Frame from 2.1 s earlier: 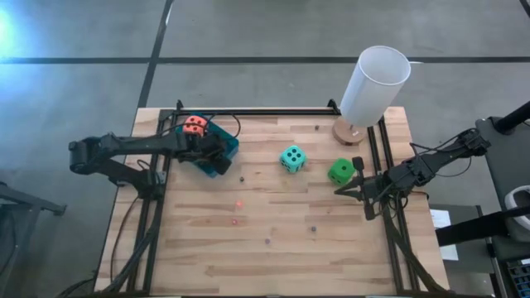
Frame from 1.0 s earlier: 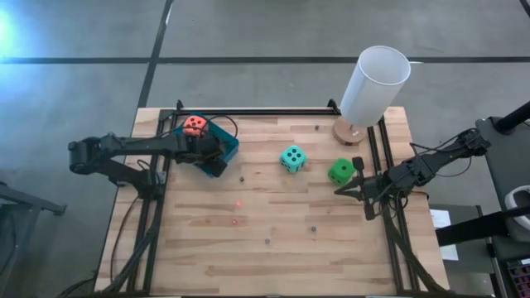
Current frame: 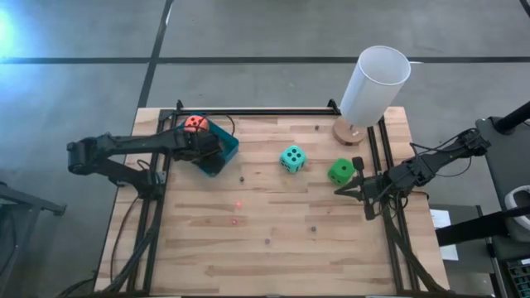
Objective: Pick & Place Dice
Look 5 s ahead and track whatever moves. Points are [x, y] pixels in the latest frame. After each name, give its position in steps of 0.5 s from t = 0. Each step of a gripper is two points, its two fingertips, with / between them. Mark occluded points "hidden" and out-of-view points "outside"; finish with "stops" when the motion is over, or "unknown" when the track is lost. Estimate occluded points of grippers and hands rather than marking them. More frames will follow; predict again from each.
robot's left gripper: [205, 153]/[210, 156] [211, 139]/[216, 142] [203, 139]/[208, 141] [199, 140]/[204, 142] [198, 139]/[204, 141] [199, 138]/[205, 140] [209, 151]/[213, 154] [210, 158]/[215, 161] [210, 160]/[214, 163] [202, 154]/[208, 157] [195, 151]/[201, 154]

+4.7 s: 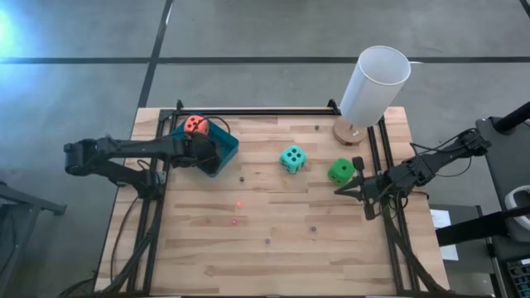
robot's left gripper: [200, 151]/[205, 154] [196, 151]/[201, 154] [200, 152]/[205, 154] [199, 154]/[205, 157] [195, 149]/[200, 152] [191, 149]/[196, 151] [197, 145]/[203, 147] [206, 151]/[212, 154] [218, 171]/[221, 177] stops
robot's right gripper: [335, 193]/[335, 193] [335, 193]/[335, 193] [335, 193]/[335, 193] [335, 193]/[335, 193] [335, 193]/[335, 193] [335, 193]/[335, 193] [335, 193]/[335, 193] [335, 193]/[335, 193] [329, 181]/[329, 181] [322, 162]/[322, 162] [311, 159]/[311, 159]

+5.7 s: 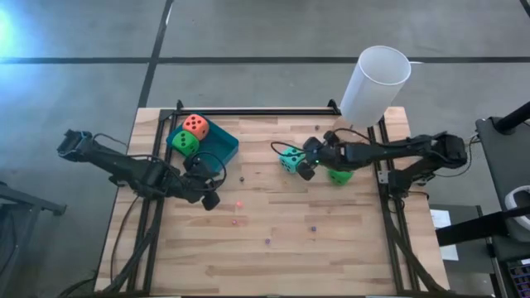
large turquoise die: [292, 159] [292, 159] [292, 159] [292, 159] [291, 161] [288, 161] [277, 163] [267, 166] [259, 166] stops
robot's right gripper: [306, 151]/[306, 151] [299, 152]/[299, 152] [294, 155]/[294, 155] [301, 150]/[301, 150] [300, 153]/[300, 153] [299, 155]/[299, 155] [293, 161]/[293, 161] [278, 169]/[278, 169] [270, 171]/[270, 171] [281, 164]/[281, 164] [286, 158]/[286, 158]

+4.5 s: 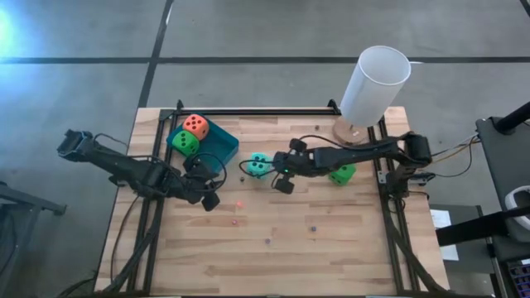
large turquoise die: [259, 166] [258, 166] [258, 166] [258, 166] [258, 166] [258, 167] [248, 176] [243, 182] stops
robot's right gripper: [281, 164]/[281, 164] [286, 158]/[286, 158] [284, 145]/[284, 145] [266, 152]/[266, 152] [265, 153]/[265, 153] [264, 156]/[264, 156] [255, 166]/[255, 166] [253, 171]/[253, 171] [267, 170]/[267, 170] [286, 173]/[286, 173] [296, 170]/[296, 170]

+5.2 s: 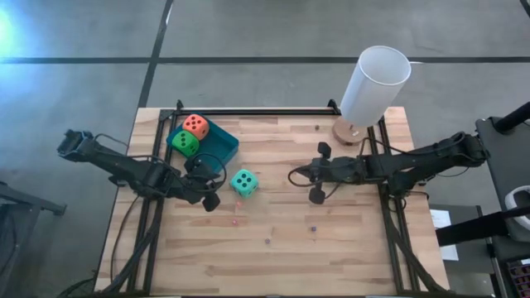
robot's left gripper: [221, 176]/[224, 182] [223, 176]/[226, 182] [226, 180]/[229, 186] [233, 182]/[237, 187] [226, 181]/[230, 186] [226, 181]/[230, 186] [226, 181]/[230, 185] [230, 182]/[234, 186] [230, 175]/[242, 186] [237, 173]/[251, 187] [237, 172]/[251, 186]

